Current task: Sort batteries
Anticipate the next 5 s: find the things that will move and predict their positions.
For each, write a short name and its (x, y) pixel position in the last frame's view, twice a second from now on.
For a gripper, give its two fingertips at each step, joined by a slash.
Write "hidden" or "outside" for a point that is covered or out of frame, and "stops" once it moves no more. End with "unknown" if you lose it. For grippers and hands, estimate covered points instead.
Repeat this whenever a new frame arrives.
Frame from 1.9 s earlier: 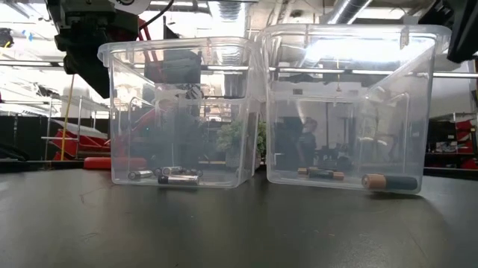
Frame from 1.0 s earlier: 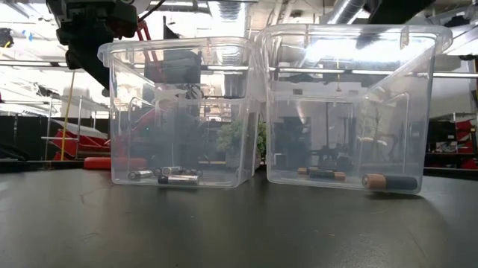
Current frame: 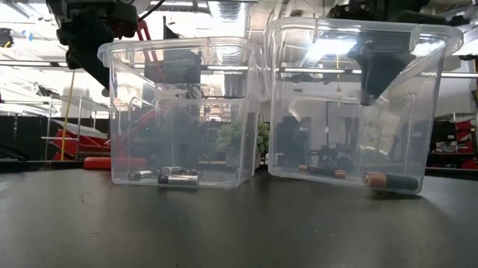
robot's left gripper: (114, 86)/(114, 85) (114, 85)/(114, 85) (114, 85)/(114, 85) (114, 85)/(114, 85) (114, 85)/(114, 85) (114, 86)/(114, 86) (114, 86)/(114, 86) (117, 84)/(117, 84) (121, 82)/(121, 82) stops
robot's right gripper: (362, 107)/(360, 107) (355, 89)/(353, 90) (384, 82)/(379, 83) (378, 78)/(374, 78) (341, 90)/(340, 90) (355, 110)/(354, 109) (345, 93)/(345, 92) (392, 84)/(393, 84) (385, 114)/(385, 114) (364, 115)/(364, 115) (357, 115)/(357, 115)

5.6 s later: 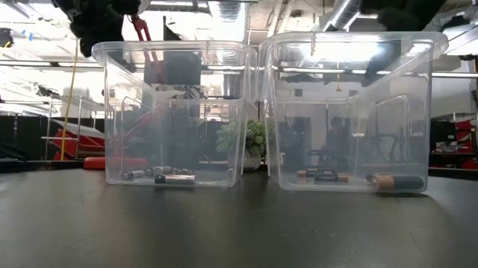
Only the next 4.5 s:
robot's left gripper: (135, 70)/(135, 70) (164, 34)/(164, 34) (142, 49)/(142, 49) (130, 68)/(130, 68) (125, 74)/(125, 74) (122, 94)/(122, 94) stops
robot's right gripper: (359, 83)/(359, 83) (354, 28)/(354, 28) (378, 35)/(378, 35) (389, 63)/(389, 63) (397, 54)/(397, 54) stops

